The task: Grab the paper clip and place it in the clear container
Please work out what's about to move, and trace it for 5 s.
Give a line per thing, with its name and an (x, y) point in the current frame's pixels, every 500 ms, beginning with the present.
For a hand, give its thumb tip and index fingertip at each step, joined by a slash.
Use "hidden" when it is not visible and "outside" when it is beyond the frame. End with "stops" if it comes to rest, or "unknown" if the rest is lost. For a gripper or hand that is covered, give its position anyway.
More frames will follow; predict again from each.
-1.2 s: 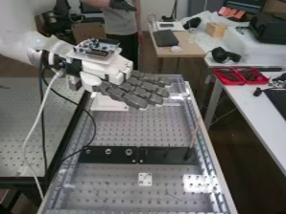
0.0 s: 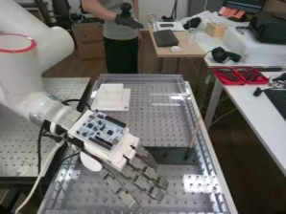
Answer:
white and gray robot hand: (92, 149)/(155, 166) (97, 155)/(159, 163) (102, 160)/(162, 161) (102, 164)/(162, 163) (106, 167)/(163, 165) (108, 170)/(163, 168) (110, 172)/(161, 170) (111, 173)/(162, 171) (112, 173)/(164, 171) (105, 154)/(171, 153) (107, 121)/(182, 109)
human hand in black glove on the left: (135, 21)/(143, 26) (138, 23)/(146, 29) (140, 26)/(148, 31) (140, 28)/(147, 32) (141, 30)/(148, 34) (142, 31)/(149, 35) (142, 31)/(149, 36) (142, 31)/(149, 36) (143, 31)/(150, 36) (144, 18)/(152, 21) (145, 7)/(153, 10)

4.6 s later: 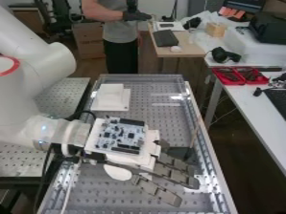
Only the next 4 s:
white and gray robot hand: (104, 149)/(172, 149) (108, 114)/(185, 99) (124, 88)/(190, 72) (140, 86)/(189, 77) (141, 88)/(187, 79) (135, 85)/(186, 72) (117, 86)/(186, 67) (94, 90)/(187, 63) (94, 90)/(188, 59)
human hand in black glove on the left: (144, 14)/(152, 17) (145, 6)/(153, 8) (147, 7)/(155, 9) (149, 14)/(156, 17) outside outside outside outside outside
bare human hand on the right: (138, 43)/(140, 48) (139, 39)/(142, 44) outside outside outside outside (157, 37)/(165, 38) (156, 36)/(165, 37) outside

